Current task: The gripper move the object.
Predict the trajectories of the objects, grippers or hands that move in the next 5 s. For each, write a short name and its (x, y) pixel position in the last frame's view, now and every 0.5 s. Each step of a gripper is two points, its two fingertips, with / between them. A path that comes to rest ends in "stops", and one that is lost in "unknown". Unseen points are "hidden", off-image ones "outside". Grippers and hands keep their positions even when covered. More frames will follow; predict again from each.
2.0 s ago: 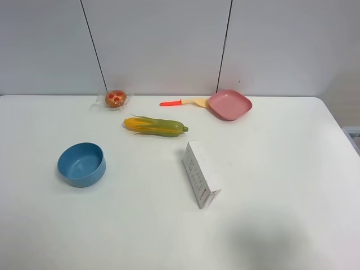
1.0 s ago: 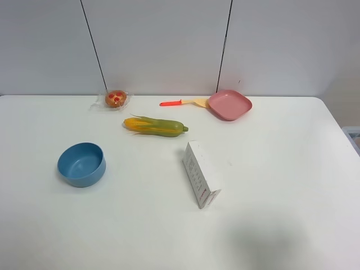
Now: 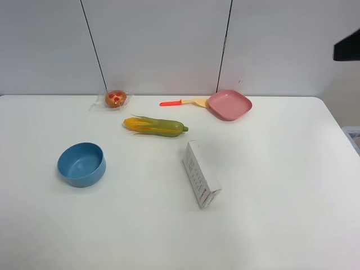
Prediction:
black robot gripper: outside (214, 70)/(235, 70) (163, 75)/(176, 73) (120, 76)/(117, 64) (106, 93)/(105, 80) (112, 101)/(111, 88) (118, 109)/(117, 96) (129, 113)/(129, 100) (147, 123)/(150, 108) (158, 129)/(163, 113) (153, 135)/(160, 120)

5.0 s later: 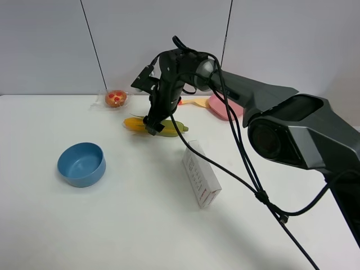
yellow corn cob with green husk: (156, 127) (155, 128) (157, 122) (171, 87) (188, 67) (238, 108) (281, 146) (280, 146) (261, 149) (259, 155) (257, 160)
black robot gripper: (153, 134)/(160, 119) (154, 138)/(162, 123) (156, 134)/(165, 120) (167, 99)/(180, 86) (182, 82)/(199, 67) (229, 122)/(248, 109) (270, 159)/(291, 147) (271, 158)/(292, 151) (254, 162)/(272, 155) (252, 167)/(270, 161) (250, 172)/(268, 165)

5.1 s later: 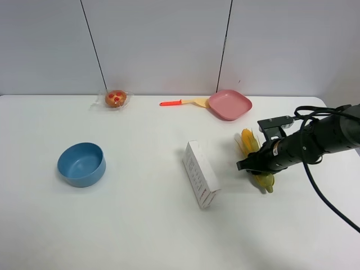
black robot gripper: (250, 172)/(268, 165) (241, 173)/(275, 163) (259, 155)/(294, 145) outside outside outside outside outside outside outside outside

